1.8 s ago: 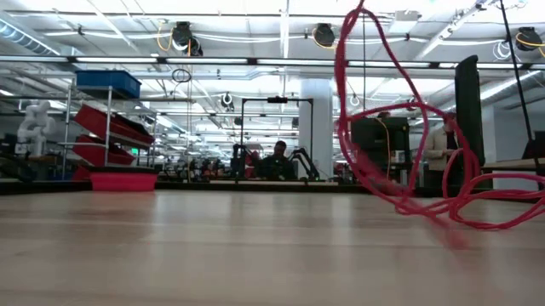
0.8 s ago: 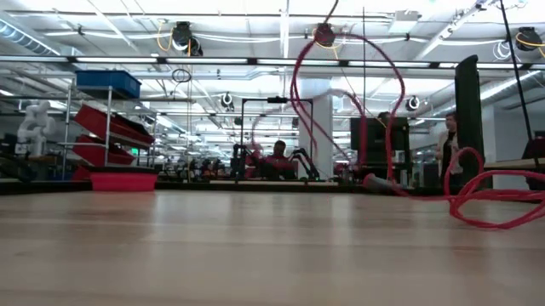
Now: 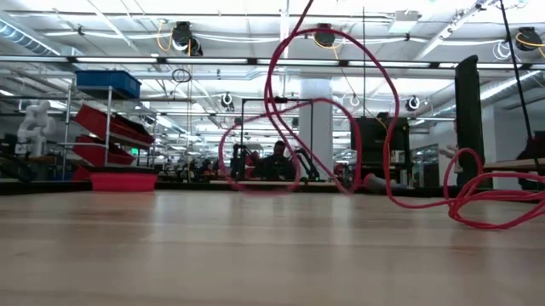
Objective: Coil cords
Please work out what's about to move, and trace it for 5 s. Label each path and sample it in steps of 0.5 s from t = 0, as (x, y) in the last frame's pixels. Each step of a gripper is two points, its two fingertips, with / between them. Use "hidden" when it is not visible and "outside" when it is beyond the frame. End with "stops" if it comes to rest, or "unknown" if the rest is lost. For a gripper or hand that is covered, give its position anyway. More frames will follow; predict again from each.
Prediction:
red cord: (366, 140) (373, 132) (347, 174) (341, 179) (334, 181) (333, 183) (332, 183) (333, 183) (333, 183) (344, 176) (363, 166)

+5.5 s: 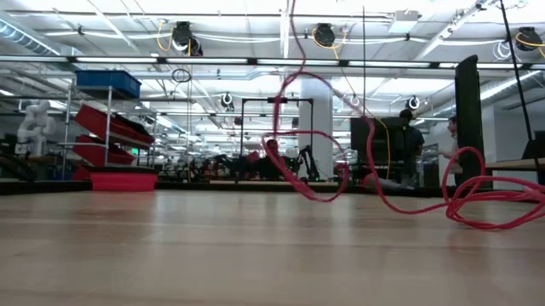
red cord: (381, 156) (380, 149) (381, 151) (383, 156) (384, 156) (383, 157) (381, 159) (391, 154) (416, 151) (442, 131) (455, 121)
robot's left gripper: outside outside outside (305, 4)/outside outside outside (317, 2)/(318, 1) outside outside outside outside

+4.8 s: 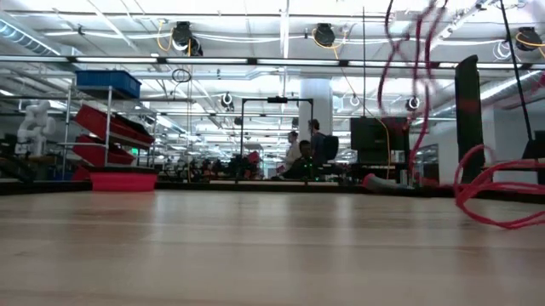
red cord: (451, 117) (460, 128) (381, 135) (303, 143) (286, 142) (286, 139) (285, 138) (286, 145) (286, 151) (289, 151) (295, 152)

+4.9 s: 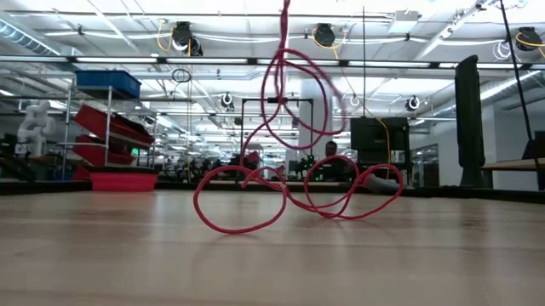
red cord: (298, 151) (289, 152) (286, 153) (285, 146) (290, 145) (292, 149) (287, 147) stops

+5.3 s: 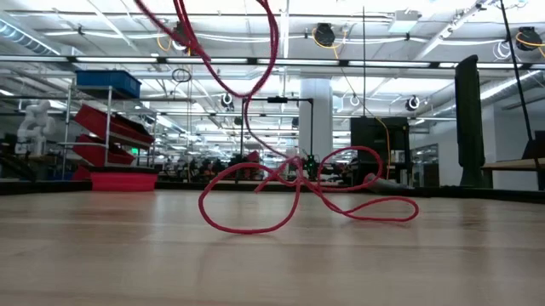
red cord: (277, 144) (310, 150) (305, 144) (315, 144) (311, 162) (306, 174) (251, 186) (125, 190) (41, 200) hidden hidden

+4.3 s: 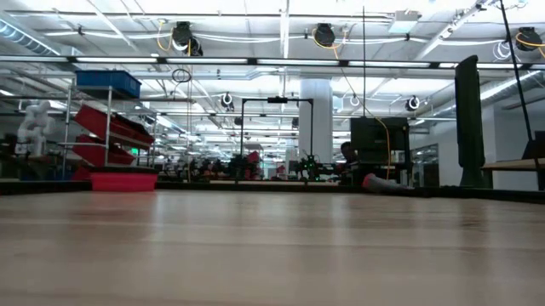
robot's left gripper: outside outside outside outside outside (197, 14)/outside outside outside outside outside outside

